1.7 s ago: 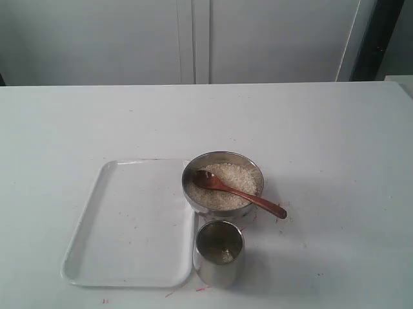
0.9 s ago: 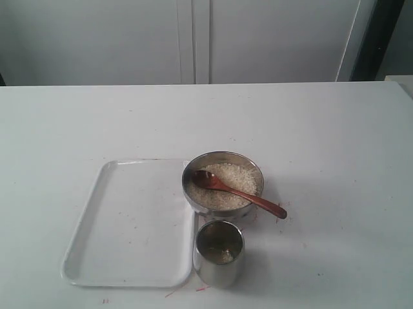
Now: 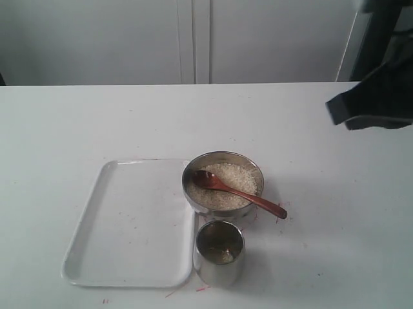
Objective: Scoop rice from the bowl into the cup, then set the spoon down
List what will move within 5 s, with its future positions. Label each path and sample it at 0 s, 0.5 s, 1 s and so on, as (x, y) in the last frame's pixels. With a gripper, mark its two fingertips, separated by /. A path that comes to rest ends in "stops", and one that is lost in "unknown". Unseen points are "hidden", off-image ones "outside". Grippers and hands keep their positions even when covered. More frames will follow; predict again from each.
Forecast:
brown wooden spoon: (237, 193) (237, 193) (237, 193) (237, 193) (237, 193) (237, 194) (237, 194) (237, 195) (245, 161) (250, 151) (252, 157)
robot's right gripper: (346, 123)/(346, 123) (280, 187)/(280, 186) (275, 206)/(289, 182) (258, 216)/(279, 184) (251, 227)/(272, 196) (257, 232)/(275, 204) (258, 226)/(271, 206) (261, 221)/(267, 211) (278, 199)/(285, 189) (320, 156)/(328, 142) (296, 148)/(296, 135)

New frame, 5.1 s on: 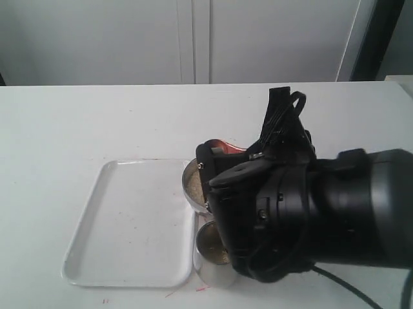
brown wooden spoon: (253, 158) (267, 163) hidden hidden hidden hidden hidden hidden (238, 185) (242, 184) (245, 182)
robot's right gripper: (294, 154)/(292, 141) (314, 153)/(312, 140) (291, 158)/(289, 147) (293, 165)/(290, 153) (289, 173)/(288, 161) (274, 174)/(274, 162) (282, 163)/(280, 151) (281, 182)/(280, 170) (270, 194)/(271, 181) (284, 191)/(288, 179) (281, 205)/(287, 194)

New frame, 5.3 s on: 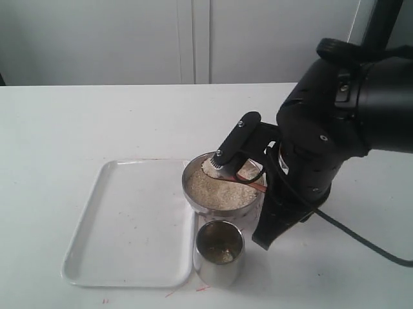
brown wooden spoon: (247, 182) (274, 162) (276, 222) (268, 241) (269, 234) (265, 235) (276, 232) (278, 224) (277, 219) (276, 222) (270, 219)
robot's right gripper: (284, 213)/(291, 202) (323, 203)/(332, 192) (337, 269)/(345, 254) (325, 284)/(332, 268) (324, 264)/(328, 248) (326, 259)/(329, 242) (347, 256)/(349, 239) (333, 247)/(334, 230) (339, 236)/(340, 219) (337, 238)/(337, 221) (331, 232)/(330, 215)

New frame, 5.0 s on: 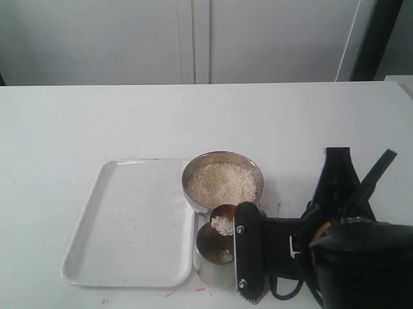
brown wooden spoon: (270, 219) (267, 211) (264, 200) (267, 209) (265, 205) (266, 206) (263, 197) (267, 195) (274, 197) (276, 190) (263, 187)
robot's right gripper: (331, 232)/(330, 215) (327, 215)/(325, 199) (323, 200)/(321, 184) (326, 213)/(325, 197) (324, 200)/(321, 184) (323, 200)/(320, 184) (319, 186)/(316, 170) (320, 186)/(317, 170) (338, 191)/(334, 175) (340, 180)/(335, 165) (291, 261)/(308, 253)

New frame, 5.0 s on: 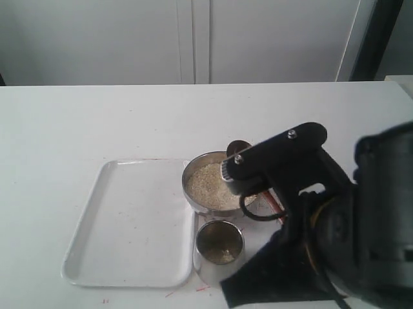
brown wooden spoon: (263, 187) hidden hidden hidden hidden hidden (139, 220) stops
robot's right gripper: (291, 261)/(308, 253) (161, 204)/(176, 202) (122, 230)/(136, 229) (132, 235)/(144, 234) (139, 248)/(151, 246) (134, 245)/(147, 243) (132, 243)/(150, 240) (124, 243)/(143, 235) (169, 212)/(179, 201) (268, 225)/(276, 212) (337, 225)/(337, 225)

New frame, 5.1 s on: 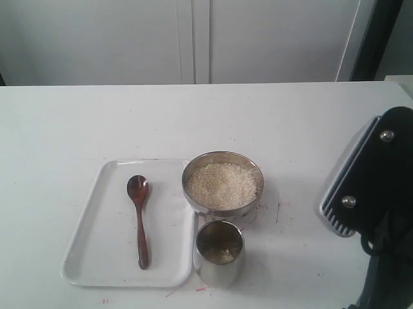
robot's right gripper: (340, 213)/(340, 213) (300, 149)/(300, 148) (399, 177)/(400, 177) outside outside outside outside outside outside stops

